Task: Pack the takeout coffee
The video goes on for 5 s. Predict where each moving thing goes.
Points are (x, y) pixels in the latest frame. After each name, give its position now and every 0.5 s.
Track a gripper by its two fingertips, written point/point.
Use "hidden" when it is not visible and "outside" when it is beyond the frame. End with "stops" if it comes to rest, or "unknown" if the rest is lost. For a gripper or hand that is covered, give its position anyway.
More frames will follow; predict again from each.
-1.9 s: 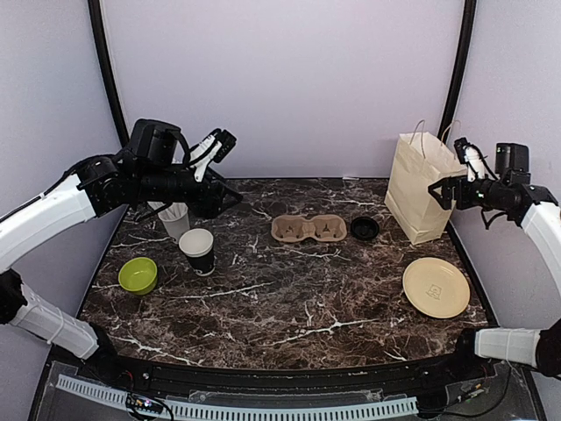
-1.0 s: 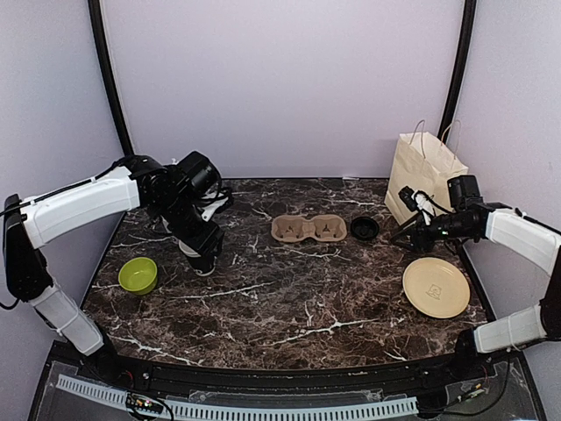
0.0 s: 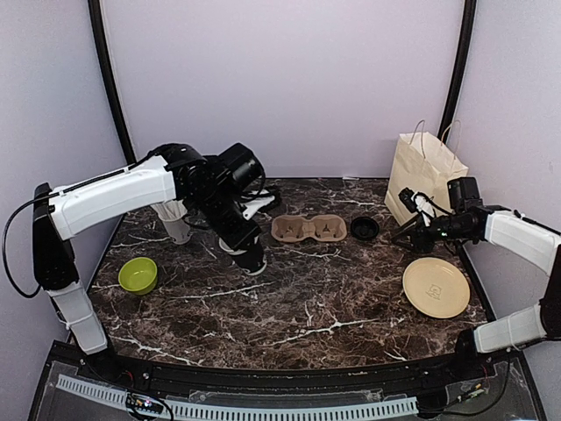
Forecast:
black paper coffee cup: (245, 254) (304, 272) (305, 278) stops
black plastic lid: (364, 229) (364, 229) (364, 229) (364, 229) (364, 229) (364, 229) (364, 230) (366, 219) (345, 207) (335, 199) (336, 196)
robot's left gripper: (251, 247)/(251, 247) (309, 269)/(310, 270) (311, 279)/(312, 282) (311, 257)/(318, 278) (268, 195)/(287, 215) (258, 201)/(277, 219) (257, 201)/(277, 219) (259, 198)/(279, 216) (269, 187)/(294, 221) (294, 176)/(314, 217) (313, 180)/(335, 220)
robot's right gripper: (393, 240)/(399, 231) (394, 240)/(400, 232) (394, 240)/(401, 231) (391, 225)/(397, 215) (362, 228)/(365, 217) (360, 241)/(363, 230) (362, 245)/(364, 238) (366, 239)/(367, 237) (341, 211)/(341, 210) (340, 210)/(339, 210) (344, 205)/(343, 204)

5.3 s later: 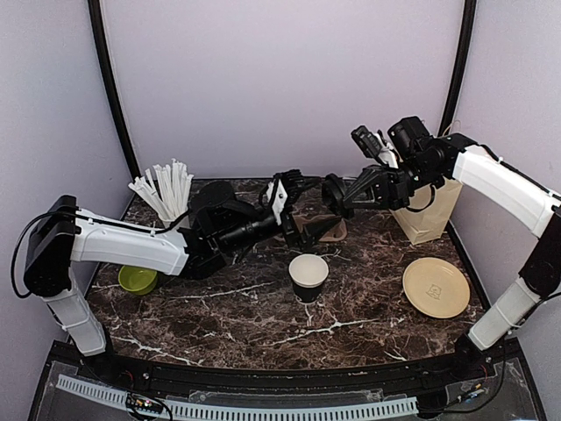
black paper coffee cup: (308, 278) (308, 278) (308, 278) (308, 278) (308, 278) (307, 278) (306, 279) (300, 289) stops
black plastic lid: (336, 196) (336, 195) (335, 195) (325, 195) (302, 216) (283, 235) (267, 250) (271, 265) (289, 271) (302, 275) (304, 276)
robot's left gripper: (320, 180)/(340, 218) (323, 183)/(342, 217) (323, 179)/(344, 213) (317, 185)/(336, 216) (292, 204)/(309, 229) (260, 233)/(277, 258) (255, 236)/(271, 262) (264, 251)/(277, 276) (288, 262)/(300, 287) (295, 263)/(307, 287) (298, 262)/(310, 286)
robot's right gripper: (344, 204)/(342, 203) (344, 203)/(342, 203) (343, 203)/(341, 202) (352, 211)/(345, 204) (358, 245)/(362, 235) (335, 263)/(336, 261) (315, 280)/(316, 279) (307, 290)/(308, 288) (331, 262)/(334, 256) (339, 265)/(342, 258) (340, 265)/(342, 259)

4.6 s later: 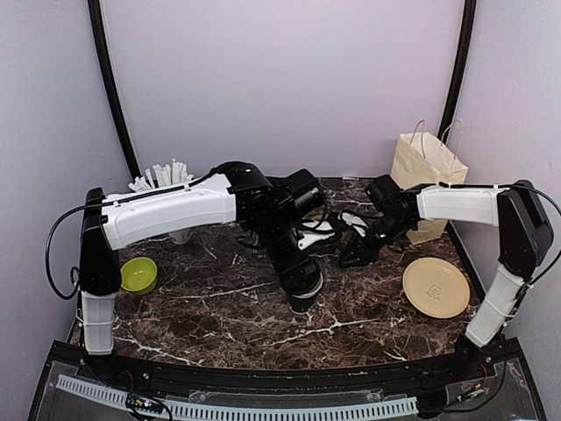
robot's left gripper: (294, 262)/(307, 287) (298, 262)/(311, 287) (300, 249)/(317, 282) (263, 229)/(287, 241) (280, 260)/(299, 260) (283, 275)/(300, 276) (283, 277)/(297, 279) (287, 269)/(304, 273) (266, 257)/(287, 258) (271, 271)/(283, 269) (277, 276)/(285, 274)
robot's right gripper: (340, 265)/(343, 259) (340, 265)/(342, 259) (344, 263)/(346, 257) (343, 249)/(348, 241) (332, 272)/(335, 272) (319, 274)/(320, 274) (318, 273)/(319, 274) (319, 273)/(320, 274) (323, 277)/(325, 277) stops

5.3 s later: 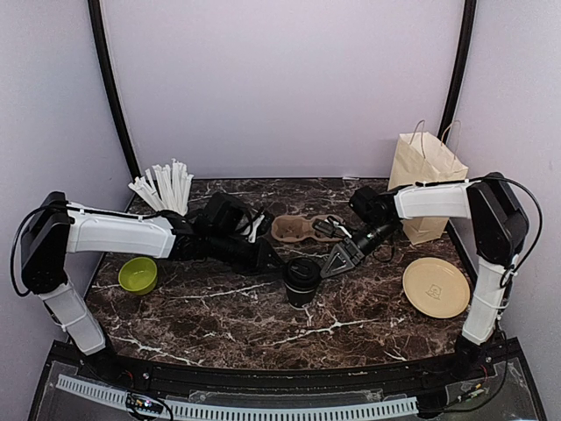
robot's left gripper: (281, 271)/(285, 270) (276, 275)/(285, 273) (277, 278)/(284, 277) (288, 281)/(293, 280) (281, 285)/(293, 284) (279, 249)/(299, 252) (285, 255)/(300, 259) (276, 270)/(289, 271) (272, 259)/(287, 261) (270, 271)/(285, 268) (273, 278)/(288, 274)
robot's right gripper: (322, 276)/(324, 276) (322, 276)/(325, 278) (323, 272)/(326, 273) (321, 266)/(324, 265) (328, 255)/(333, 252) (336, 271)/(339, 266) (324, 274)/(326, 271) (312, 258)/(314, 256) (332, 247)/(336, 244) (340, 271)/(343, 270) (329, 266)/(331, 265)

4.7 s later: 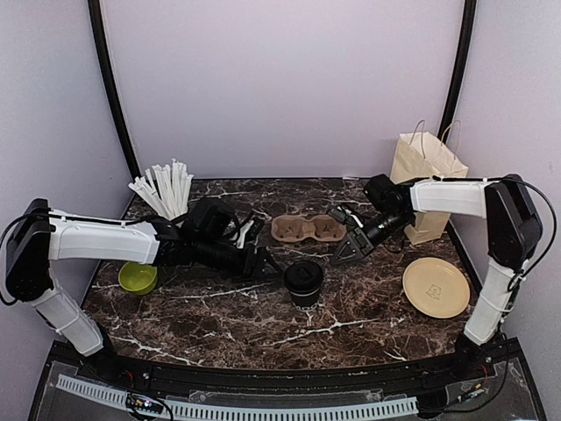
robot's left gripper: (266, 277)/(282, 274) (273, 280)/(290, 278) (277, 281)/(295, 282) (283, 294)/(302, 296) (289, 292)/(308, 294) (293, 292)/(313, 295) (291, 294)/(310, 297) (291, 285)/(311, 291) (283, 257)/(304, 263) (292, 255)/(309, 257) (295, 269)/(309, 271)
robot's right gripper: (332, 263)/(335, 262) (329, 271)/(332, 269) (329, 257)/(332, 255) (318, 258)/(322, 257) (316, 262)/(319, 261) (316, 262)/(319, 262) (315, 265)/(318, 264) (318, 254)/(321, 252) (339, 270)/(343, 266) (334, 286)/(338, 281) (330, 285)/(334, 281)

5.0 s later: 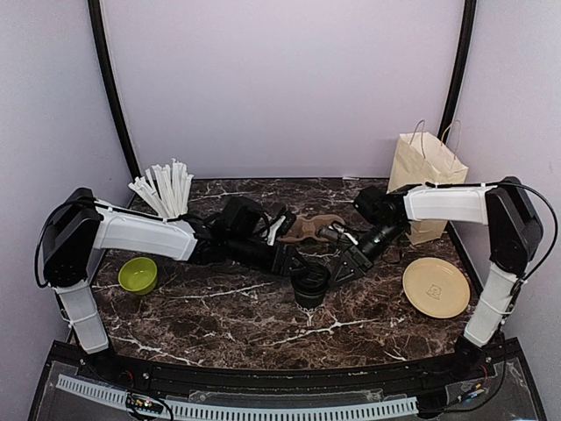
black paper coffee cup: (309, 287) (309, 287) (307, 286) (307, 286) (307, 286) (307, 286) (302, 283) (250, 224) (244, 207) stops
black plastic lid: (310, 277) (310, 277) (308, 275) (308, 275) (308, 275) (308, 276) (303, 273) (251, 212) (244, 194) stops
robot's left gripper: (295, 269)/(309, 271) (296, 271)/(308, 271) (290, 264)/(308, 267) (288, 229)/(304, 254) (300, 250)/(308, 280) (310, 261)/(316, 289) (304, 259)/(311, 284) (240, 195)/(258, 212) (237, 183)/(255, 191) (233, 182)/(256, 190) (240, 164)/(263, 173)
robot's right gripper: (330, 285)/(334, 281) (329, 285)/(336, 283) (327, 265)/(332, 259) (367, 223)/(370, 210) (393, 231)/(398, 214) (392, 229)/(397, 212) (391, 228)/(396, 212) (389, 227)/(394, 213) (391, 222)/(397, 209) (397, 184)/(406, 172) (451, 124)/(467, 123)

